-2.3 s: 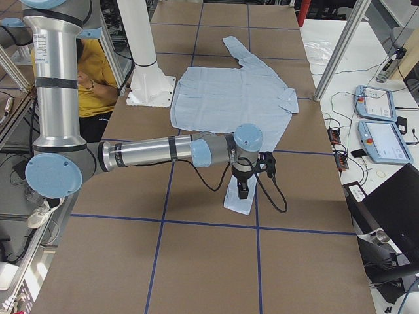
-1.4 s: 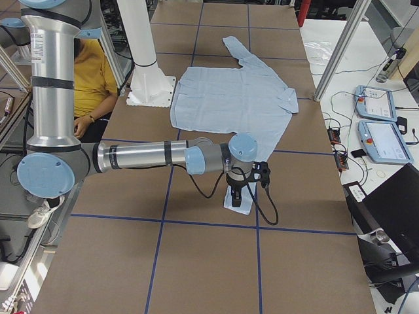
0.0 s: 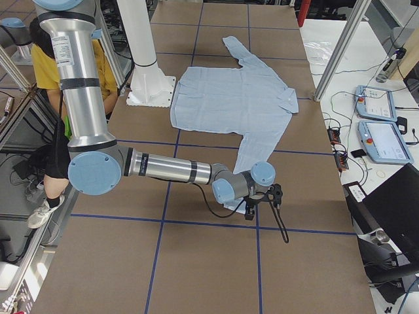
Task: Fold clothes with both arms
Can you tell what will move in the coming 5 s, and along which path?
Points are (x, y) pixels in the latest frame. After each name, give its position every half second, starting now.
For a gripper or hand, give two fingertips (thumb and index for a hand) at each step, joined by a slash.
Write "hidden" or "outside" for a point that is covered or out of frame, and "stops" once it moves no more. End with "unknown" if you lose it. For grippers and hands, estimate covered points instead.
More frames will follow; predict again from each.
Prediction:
light blue shirt: (237, 109) (237, 109) (237, 109) (237, 109) (237, 109) (237, 108) (236, 106) (236, 103) (235, 100) stops
green-handled reacher stick: (74, 147) (74, 148) (74, 148) (74, 148) (74, 148) (74, 148) (75, 147) (70, 150) (61, 160) (51, 176) (50, 180)
hand on the left: outside outside outside (76, 134)/(73, 139) (76, 133)/(73, 138) (75, 131)/(73, 137) (74, 130)/(72, 137) (68, 132)/(67, 140) (59, 139)/(58, 147) (49, 149)/(47, 157) (48, 155)/(46, 163)
hand on the right: outside outside outside outside outside outside (76, 129)/(77, 137) (71, 132)/(71, 141) (61, 140)/(60, 150) (50, 151)/(50, 160) (50, 157)/(49, 165)
robot's right gripper: (248, 196)/(247, 215) (248, 199)/(247, 217) (247, 202)/(246, 217) (246, 203)/(245, 217) (247, 207)/(246, 213) (253, 199)/(253, 199) (256, 170)/(256, 170) (252, 128)/(252, 128) (261, 97)/(261, 97) (258, 84)/(258, 84) (257, 79)/(257, 79)

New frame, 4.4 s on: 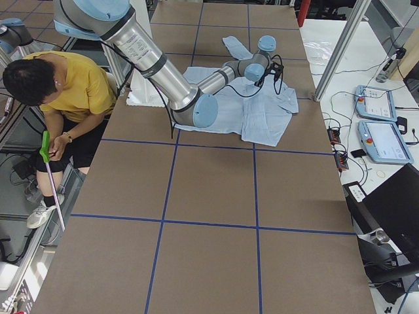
green-handled reacher stick: (52, 175) (51, 178) (50, 182) (50, 183) (51, 184) (54, 182) (56, 181) (56, 182) (55, 183) stops
hand on the left: (50, 148)/(48, 156) (48, 154)/(46, 161) (47, 159)/(45, 166) (48, 160)/(45, 168) (49, 161)/(46, 169) (53, 162)/(50, 170) (56, 163)/(53, 170) (56, 164)/(52, 171) stops
hand on the right: (50, 150)/(50, 158) (50, 156)/(49, 163) (50, 161)/(48, 168) (49, 162)/(48, 170) (50, 163)/(49, 172) (54, 164)/(54, 173) (56, 165)/(56, 174) (56, 166)/(57, 175) (55, 167)/(56, 175) stops
robot's left gripper: outside outside outside (240, 0)/(237, 5) (239, 15)/(237, 19) (233, 28)/(232, 32) (231, 34)/(231, 37) (231, 35)/(231, 38) (231, 36)/(231, 38) stops
robot's right gripper: (259, 86)/(259, 86) (257, 80)/(257, 80) (257, 78)/(257, 78) (256, 77)/(256, 78) (258, 69)/(254, 76) (261, 67)/(253, 78) (261, 74)/(253, 86) stops

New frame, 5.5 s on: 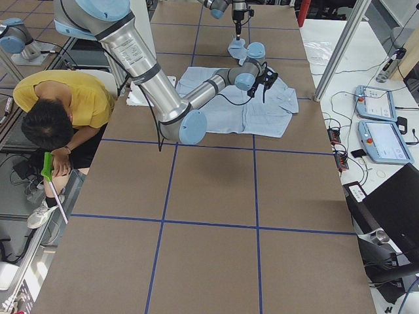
green-handled reacher stick: (54, 184) (51, 184) (51, 182) (52, 179) (54, 177) (57, 174) (60, 172) (65, 169) (70, 167) (73, 165) (74, 164)
hand on the right: (52, 167)/(53, 176) (46, 167)/(49, 173) (44, 167)/(47, 172) (43, 166)/(46, 172) (47, 162)/(47, 170) (52, 158)/(51, 167) (57, 153)/(54, 164) outside outside outside outside
robot's left gripper: (238, 42)/(238, 42) (237, 61)/(237, 61) (234, 86)/(234, 86) (235, 98)/(235, 98) (234, 98)/(236, 99) (230, 92)/(237, 93) (227, 81)/(231, 81) (232, 72)/(233, 73) stops
robot's right gripper: (262, 86)/(253, 98) (262, 112)/(254, 125) (257, 141)/(252, 156) (254, 151)/(250, 166) (254, 150)/(249, 166) (243, 141)/(237, 156) (217, 125)/(209, 137) (190, 121)/(181, 131) (179, 123)/(169, 131) (176, 126)/(166, 133) (179, 125)/(170, 131)

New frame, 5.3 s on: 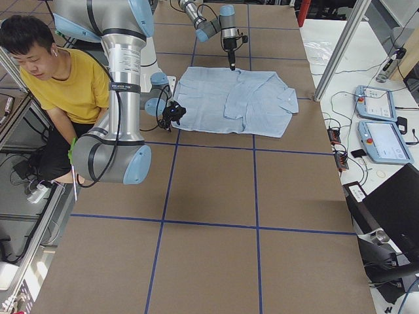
light blue shirt: (233, 101) (233, 101) (233, 101) (233, 101) (233, 101) (233, 101) (233, 100) (232, 99) (231, 98) (237, 99) (244, 99)
robot's left gripper: (232, 70)/(233, 71) (232, 70)/(233, 71) (228, 69)/(230, 71) (212, 65)/(213, 69) (199, 64)/(200, 70) (192, 66)/(193, 72) (190, 68)/(191, 72) (190, 68)/(190, 68) (185, 61)/(185, 61) (190, 51)/(190, 51) (211, 48)/(211, 48)
robot's right gripper: (179, 125)/(170, 131) (176, 127)/(173, 130) (175, 127)/(175, 127) (176, 126)/(176, 126) (176, 126)/(176, 126) (176, 126)/(176, 126) (177, 126)/(177, 126) (177, 125)/(177, 125) (175, 119)/(175, 119) (184, 112)/(184, 112) (204, 106)/(204, 106)

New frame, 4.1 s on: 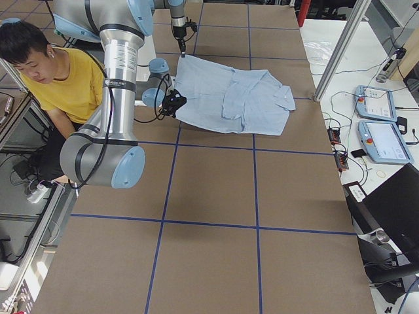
light blue shirt: (231, 98) (238, 99) (245, 99) (249, 100) (253, 101) (255, 102) stops
robot's left gripper: (184, 59)/(184, 59) (192, 51)/(192, 51) (215, 48)/(215, 48) (237, 51)/(237, 51) (251, 61)/(251, 61) (260, 65)/(260, 65) (265, 68)/(265, 68) (267, 69)/(267, 69) (267, 69)/(268, 69) (269, 64)/(273, 66) (270, 63)/(274, 65)
robot's right gripper: (175, 118)/(175, 118) (188, 111)/(188, 111) (208, 104)/(208, 104) (230, 107)/(230, 107) (252, 116)/(252, 116) (264, 121)/(264, 121) (272, 126)/(272, 126) (275, 127)/(275, 127) (276, 127)/(274, 128) (278, 117)/(267, 125) (249, 120)/(236, 129)

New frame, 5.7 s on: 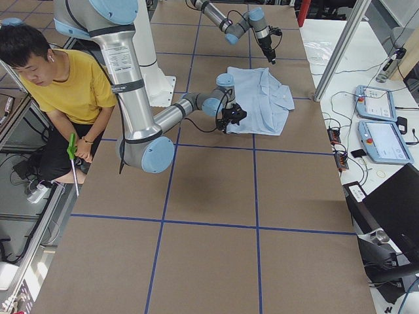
light blue shirt: (257, 102) (254, 102) (250, 103) (242, 104) (223, 108) (206, 113) stops
robot's left gripper: (270, 63)/(274, 65) (270, 62)/(273, 64) (270, 62)/(273, 64) (266, 61)/(269, 62) (255, 59)/(258, 60) (240, 64)/(244, 65) (224, 70)/(228, 73) (218, 74)/(222, 77) (216, 74)/(221, 78) (214, 76)/(219, 79) (214, 78)/(216, 79)
robot's right gripper: (237, 125)/(225, 133) (234, 128)/(227, 132) (227, 125)/(227, 125) (195, 119)/(195, 119) (160, 116)/(159, 116) (162, 110)/(156, 113) (190, 103)/(176, 110) (207, 104)/(193, 111) (210, 105)/(195, 111) stops

